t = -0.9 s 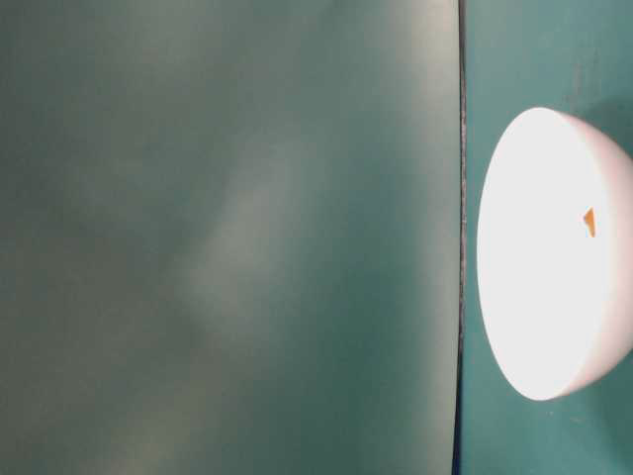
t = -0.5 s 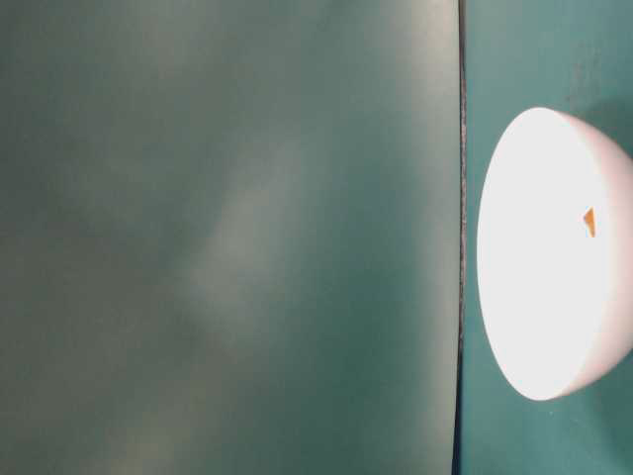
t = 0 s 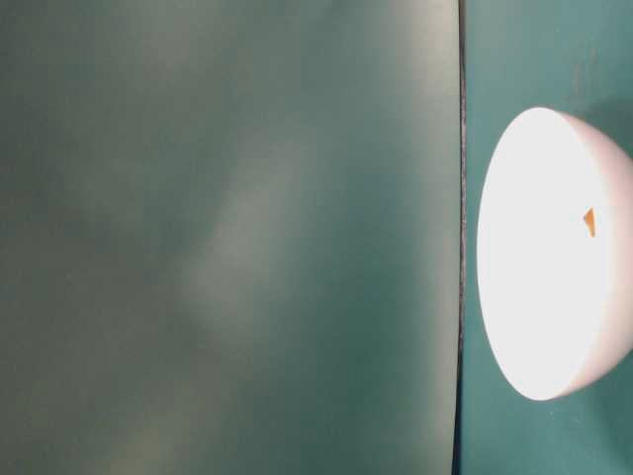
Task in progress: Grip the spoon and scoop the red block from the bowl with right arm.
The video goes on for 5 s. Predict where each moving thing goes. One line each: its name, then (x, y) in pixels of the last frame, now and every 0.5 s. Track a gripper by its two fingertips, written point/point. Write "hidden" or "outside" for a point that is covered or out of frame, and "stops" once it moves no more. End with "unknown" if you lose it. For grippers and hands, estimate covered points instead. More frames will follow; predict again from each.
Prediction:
pink spoon: hidden hidden hidden hidden hidden hidden (452, 163) (525, 152) (534, 142) (540, 143) (545, 156)
red block: (598, 224) (598, 224) (598, 224) (598, 224) (598, 224) (598, 224) (598, 224) (598, 224) (598, 224) (608, 249) (606, 260)
robot's right gripper: outside outside outside outside outside outside (407, 25)/(430, 35) (452, 100)/(466, 94) (447, 95)/(442, 89) (448, 109)/(441, 103) (473, 126)/(462, 121)

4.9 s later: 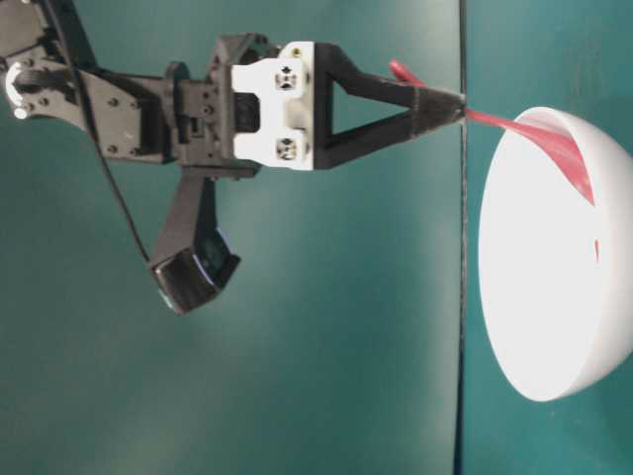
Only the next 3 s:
pink spoon: (546, 146) (541, 200) (536, 253) (531, 281) (523, 242) (438, 190) (269, 173)
red block: (609, 251) (593, 296) (576, 341) (568, 362) (550, 319) (447, 256) (265, 232)
white bowl: (562, 253) (561, 253) (560, 253) (555, 270) (557, 259) stops
robot's right gripper: (466, 124)/(456, 119) (477, 169)/(466, 160) (470, 221)/(460, 207) (464, 252)/(455, 234) (472, 204)/(462, 192) (417, 80)/(415, 85) (213, 56)/(237, 71)

